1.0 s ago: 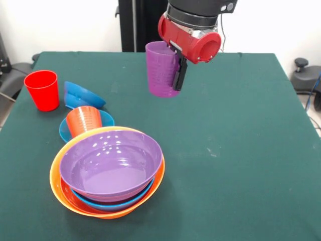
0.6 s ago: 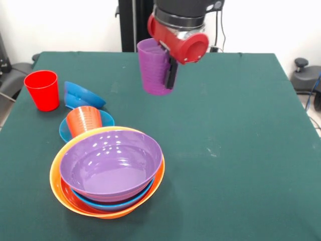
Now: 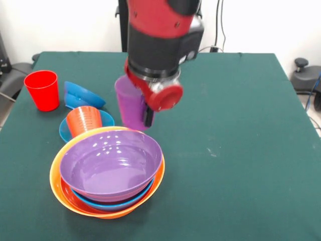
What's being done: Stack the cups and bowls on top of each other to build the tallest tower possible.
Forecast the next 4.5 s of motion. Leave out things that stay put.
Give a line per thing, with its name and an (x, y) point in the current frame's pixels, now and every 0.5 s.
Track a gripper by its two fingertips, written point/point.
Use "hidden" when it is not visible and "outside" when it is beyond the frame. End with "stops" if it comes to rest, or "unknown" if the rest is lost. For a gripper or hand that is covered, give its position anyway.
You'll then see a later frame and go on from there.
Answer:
purple plastic cup: (134, 102) (120, 122) (112, 118) (100, 131) (102, 140) (102, 145) (104, 154) stops
gripper: (144, 128)/(144, 128) (132, 143)/(132, 143) (125, 142)/(125, 142) (113, 155)/(113, 155) (114, 165)/(114, 165) (114, 169)/(114, 169) (118, 183)/(110, 171) (123, 171)/(112, 153) (123, 131)/(111, 113) (126, 116)/(113, 100)

